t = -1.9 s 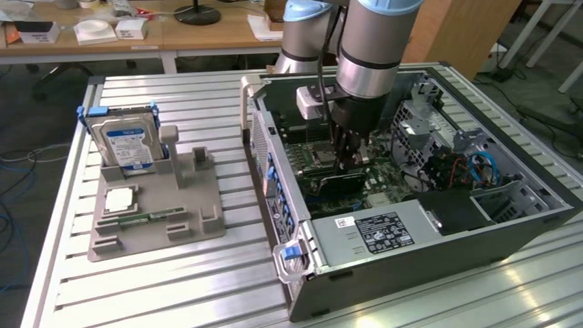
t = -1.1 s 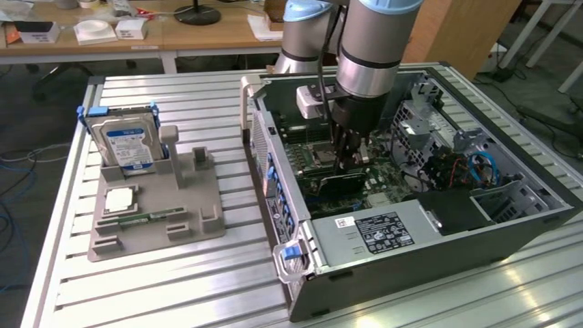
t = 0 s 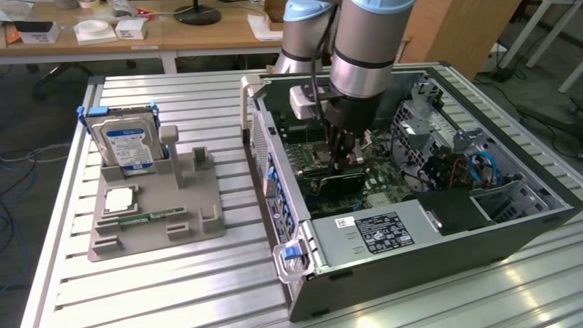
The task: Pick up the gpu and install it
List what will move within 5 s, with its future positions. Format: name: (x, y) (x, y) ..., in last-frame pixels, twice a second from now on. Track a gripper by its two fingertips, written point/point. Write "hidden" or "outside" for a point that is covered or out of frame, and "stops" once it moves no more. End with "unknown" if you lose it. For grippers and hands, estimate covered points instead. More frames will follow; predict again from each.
gripper: (335, 173)/(335, 173) (322, 175)/(323, 175) (319, 176)/(319, 176) (319, 176)/(319, 176) (310, 177)/(310, 177) (307, 177)/(307, 177) (302, 177)/(303, 177) (300, 177)/(300, 177) (297, 177)/(297, 177) stops

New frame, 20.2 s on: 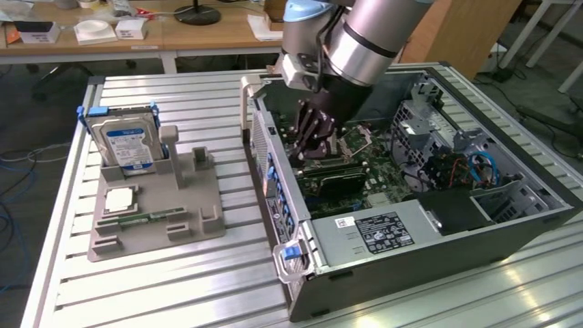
gripper: (295, 165)/(295, 166) (298, 166)/(298, 166) (299, 167)/(299, 167) (298, 167)/(298, 167) (295, 168)/(295, 168) (293, 170)/(293, 170) (291, 172)/(291, 172) (292, 172)/(292, 172) (297, 171)/(297, 171) (301, 173)/(301, 173) (304, 174)/(304, 174)

